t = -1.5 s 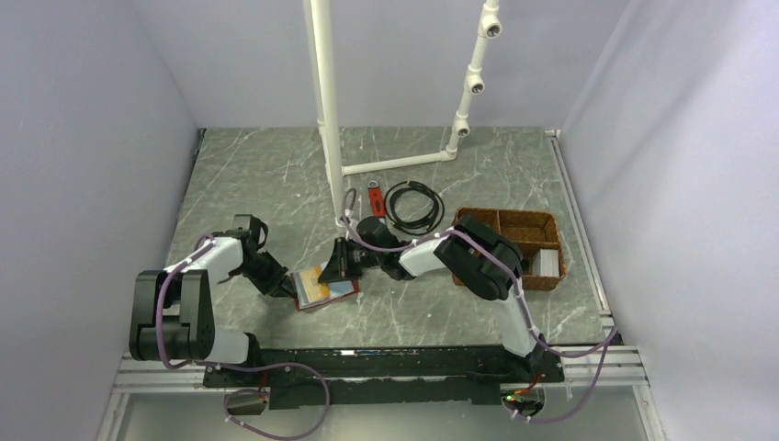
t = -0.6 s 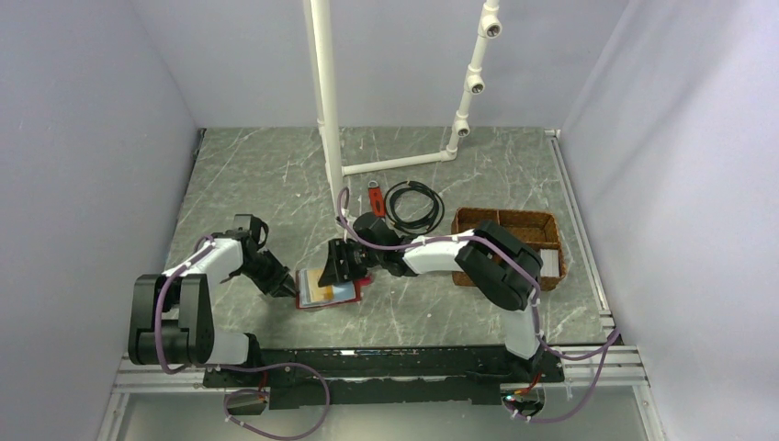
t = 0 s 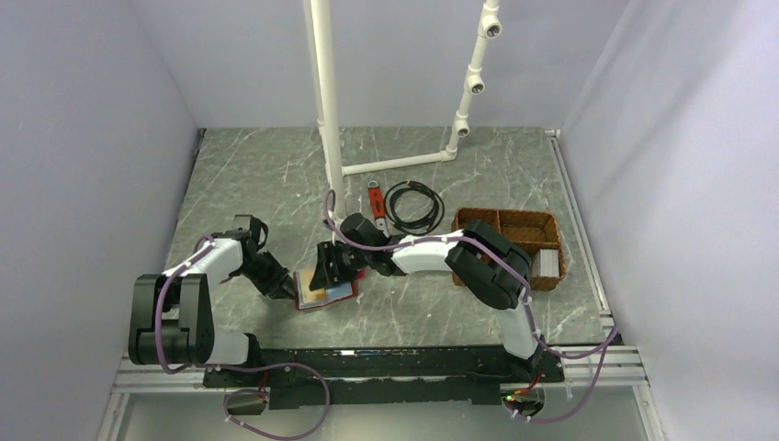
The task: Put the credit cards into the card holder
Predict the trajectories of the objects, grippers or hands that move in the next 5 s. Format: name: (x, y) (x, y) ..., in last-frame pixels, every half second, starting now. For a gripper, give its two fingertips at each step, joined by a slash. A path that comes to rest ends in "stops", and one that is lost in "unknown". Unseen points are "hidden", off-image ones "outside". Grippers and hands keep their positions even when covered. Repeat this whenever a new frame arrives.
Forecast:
red card holder: (327, 286) (330, 286) (333, 285) (332, 285) (331, 285) (331, 285) (332, 286) (332, 286) (333, 286) (342, 285) (358, 282)
orange credit card: (313, 286) (319, 284) (325, 282) (325, 281) (325, 281) (325, 281) (325, 281) (325, 280) (326, 281) (329, 284) hidden
robot's left gripper: (293, 296)/(297, 292) (286, 293)/(293, 285) (298, 289)/(299, 288) (309, 271)/(315, 262) (291, 284)/(296, 277) (303, 280)/(304, 279) (319, 270)/(319, 270) (290, 279)/(312, 256) (304, 279)/(321, 258) (316, 281)/(330, 259) (342, 283)/(358, 265)
robot's right gripper: (310, 288)/(322, 286) (325, 289)/(336, 286) (328, 289)/(335, 287) (327, 288)/(335, 287) (335, 285)/(343, 283) (334, 287)/(337, 286) (331, 287)/(335, 286) (338, 286)/(348, 282) (337, 286)/(343, 282) (332, 285)/(339, 282) (360, 283)/(372, 281)

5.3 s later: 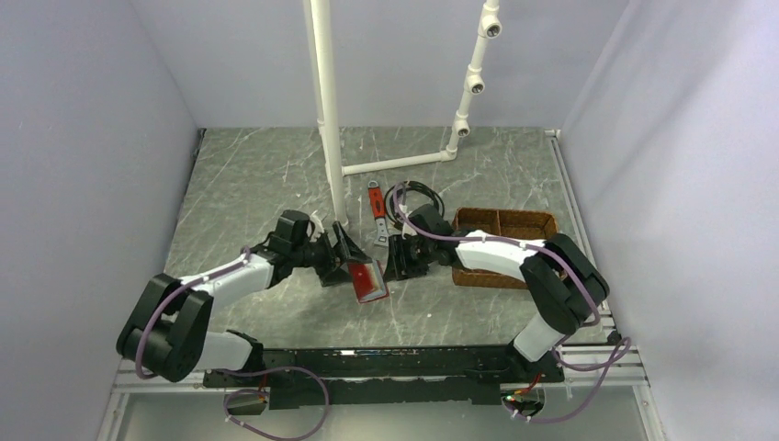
robot's left gripper: (353, 277)/(370, 260) (364, 272)/(377, 261) stops
robot's right gripper: (384, 279)/(396, 278) (400, 270)/(409, 269) (399, 270)/(403, 270) (398, 267)/(398, 267) (395, 266)/(395, 266) (380, 267)/(380, 267) (376, 270)/(376, 270) (374, 272)/(374, 272) (373, 275)/(373, 275) (369, 278)/(369, 278) (368, 279)/(368, 280)

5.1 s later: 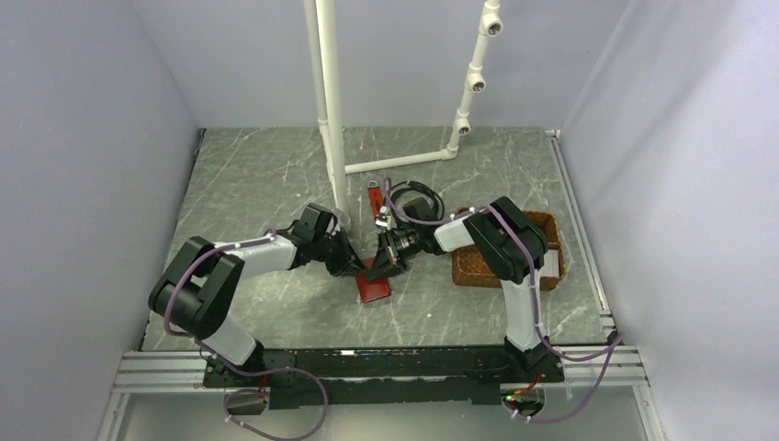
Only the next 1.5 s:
robot's left gripper: (367, 271)/(367, 271) (346, 260)/(363, 253) (322, 219)/(350, 218) (245, 152)/(284, 164)
robot's right gripper: (368, 280)/(369, 280) (368, 254)/(374, 254) (421, 206)/(453, 191) (514, 180)/(560, 173)

